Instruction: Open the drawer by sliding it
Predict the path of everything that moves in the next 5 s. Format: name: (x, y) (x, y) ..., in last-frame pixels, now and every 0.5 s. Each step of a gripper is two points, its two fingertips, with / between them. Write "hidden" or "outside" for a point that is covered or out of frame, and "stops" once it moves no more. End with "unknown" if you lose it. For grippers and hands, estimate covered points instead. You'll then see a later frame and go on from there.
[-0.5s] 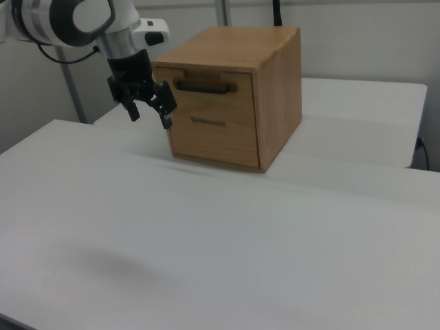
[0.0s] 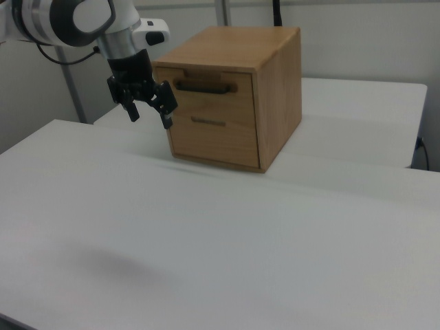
wooden drawer with black handle: (206, 96) (206, 96) (206, 96) (206, 96) (206, 96) (206, 96) (206, 96) (201, 101) (196, 106) (189, 110) (179, 114)
wooden cabinet: (232, 96) (232, 96) (232, 96) (232, 96) (232, 96) (232, 96) (232, 96) (232, 96) (232, 96) (226, 95) (216, 95)
gripper: (169, 126)/(139, 120) (171, 127)/(141, 121) (178, 120)/(152, 110) (179, 112)/(171, 87) (201, 101)/(201, 85) (203, 98)/(203, 86) (204, 95)/(204, 89) (201, 97)/(201, 91) (189, 108)/(189, 102) (176, 120)/(175, 115) (163, 130)/(162, 124)

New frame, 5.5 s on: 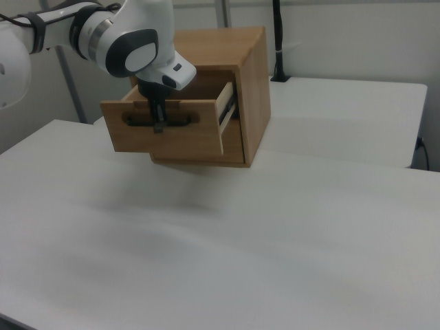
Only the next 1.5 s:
gripper: (160, 132)/(158, 126) (154, 124)/(143, 103) (167, 127)/(152, 107) (166, 124)/(144, 114)

